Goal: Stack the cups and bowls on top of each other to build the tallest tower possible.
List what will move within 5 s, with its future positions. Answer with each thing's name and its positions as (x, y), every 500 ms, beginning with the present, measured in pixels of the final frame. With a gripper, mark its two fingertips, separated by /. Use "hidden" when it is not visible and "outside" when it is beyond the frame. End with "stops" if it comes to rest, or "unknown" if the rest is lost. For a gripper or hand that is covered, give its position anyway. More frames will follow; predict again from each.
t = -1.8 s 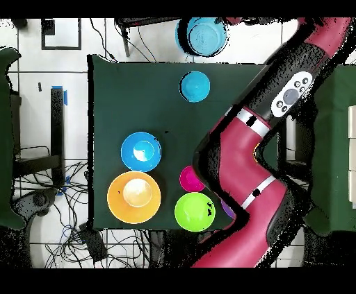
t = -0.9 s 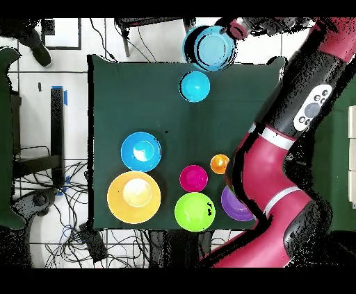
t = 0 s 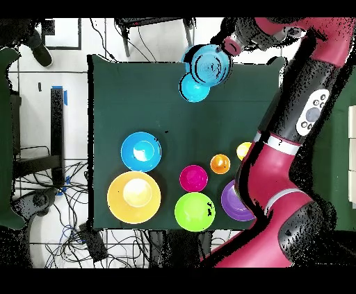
light blue bowl: (210, 65) (202, 68) (196, 71) (196, 73) (197, 73) (197, 71) (196, 71) (193, 70) (191, 70) (188, 70) (185, 70)
gripper: (220, 48)/(220, 48) (213, 54)/(213, 54) (202, 56)/(202, 56) (205, 59)/(205, 59) (207, 58)/(207, 58) (208, 57)/(208, 57) (207, 57)/(207, 57) (204, 56)/(204, 56) (201, 56)/(201, 56) (198, 56)/(198, 56) (196, 57)/(196, 57)

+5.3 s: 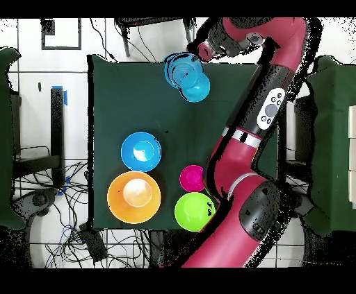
light blue bowl: (185, 70) (185, 70) (186, 69) (186, 67) (187, 65) (190, 63) (193, 62) (194, 61) (195, 60) stops
gripper: (195, 58)/(195, 58) (196, 57)/(196, 57) (197, 56)/(197, 56) (197, 55)/(197, 55) (199, 53)/(199, 53) (201, 50)/(201, 50) (204, 50)/(204, 50) (205, 49)/(205, 49) (207, 47)/(207, 47) stops

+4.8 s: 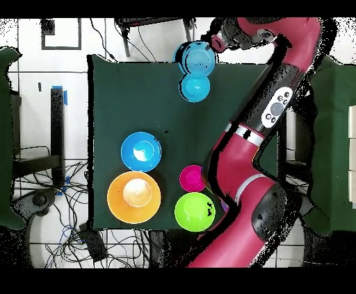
light blue bowl: (197, 59) (197, 59) (198, 60) (201, 62) (203, 66) (203, 72) (201, 76) (202, 78) (203, 80) (207, 79) (211, 78)
gripper: (209, 46)/(209, 46) (209, 46)/(209, 46) (209, 46)/(209, 46) (212, 47)/(212, 47) (215, 52)/(215, 52) (213, 58)/(213, 58) (210, 61)/(210, 61) (211, 62)/(211, 62) (213, 65)/(213, 65) (216, 64)/(216, 64) (220, 62)/(220, 62)

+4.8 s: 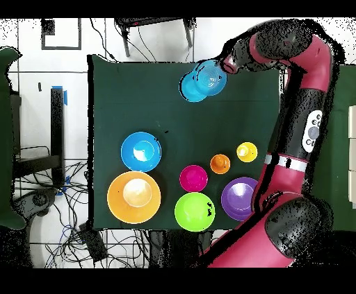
light blue bowl: (210, 78) (214, 78) (212, 80) (209, 82) (204, 83) (202, 84) (199, 85) (195, 85) (195, 85) (194, 85) (192, 87)
gripper: (219, 62)/(219, 62) (224, 63)/(224, 63) (225, 66)/(225, 66) (221, 68)/(221, 68) (215, 70)/(215, 70) (213, 71)/(213, 71) (211, 73)/(211, 73) (207, 72)/(207, 72) (207, 71)/(207, 71) (205, 72)/(205, 72) (203, 74)/(203, 74)

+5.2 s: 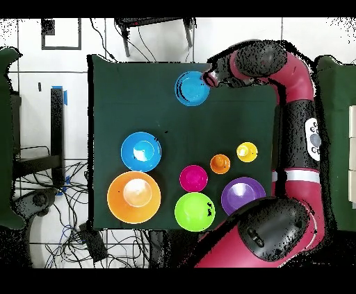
gripper: (204, 76)/(204, 76) (204, 76)/(204, 76) (204, 76)/(204, 76) (205, 76)/(205, 76) (206, 74)/(206, 74) (205, 75)/(207, 72) (202, 77)/(210, 70) (202, 73)/(210, 66) (208, 57)/(217, 49) (217, 42)/(228, 31) (212, 44)/(225, 33)

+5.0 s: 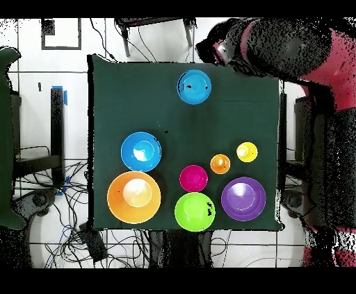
gripper: (208, 49)/(221, 39) (191, 68)/(204, 59) (176, 89)/(188, 80) (174, 105)/(186, 98) (181, 115)/(193, 109) (185, 121)/(197, 118) (176, 130)/(187, 127) (163, 139)/(174, 137) (161, 142)/(171, 141) (157, 142)/(167, 141) (151, 148)/(162, 147)

